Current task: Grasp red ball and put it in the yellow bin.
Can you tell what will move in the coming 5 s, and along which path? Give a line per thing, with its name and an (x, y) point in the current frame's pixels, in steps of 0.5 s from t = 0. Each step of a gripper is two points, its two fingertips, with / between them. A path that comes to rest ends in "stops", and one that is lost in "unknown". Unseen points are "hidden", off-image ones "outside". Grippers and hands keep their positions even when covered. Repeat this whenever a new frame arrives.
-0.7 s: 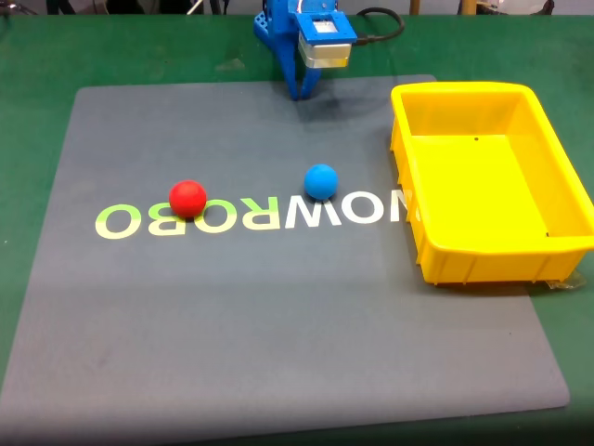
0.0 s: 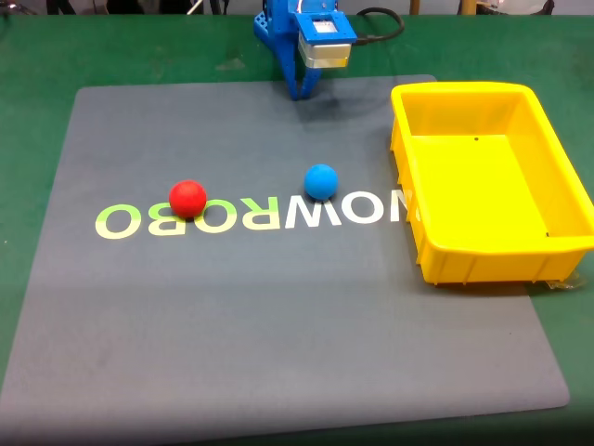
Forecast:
red ball: (187, 199) (187, 199) (187, 199) (187, 199) (187, 199) (186, 200) (184, 201) (252, 160) (390, 108) (484, 119) (482, 169)
blue robot gripper: (295, 99)/(303, 98) (248, 110)/(277, 114) (201, 120)/(251, 130) (169, 143)/(232, 156) (160, 184)/(223, 196) (161, 207)/(210, 216) (168, 215)/(198, 221) (236, 177)/(270, 182) (378, 129)/(411, 127) (486, 111)/(524, 95) (435, 105)/(477, 85)

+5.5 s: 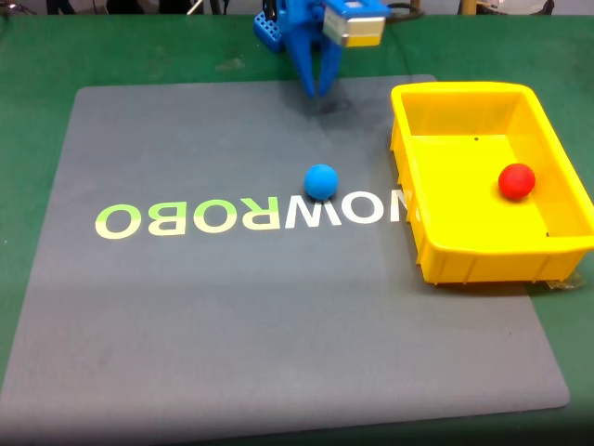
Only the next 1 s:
blue robot gripper: (312, 96)/(321, 94) (302, 99)/(309, 98) (302, 99)/(309, 98)

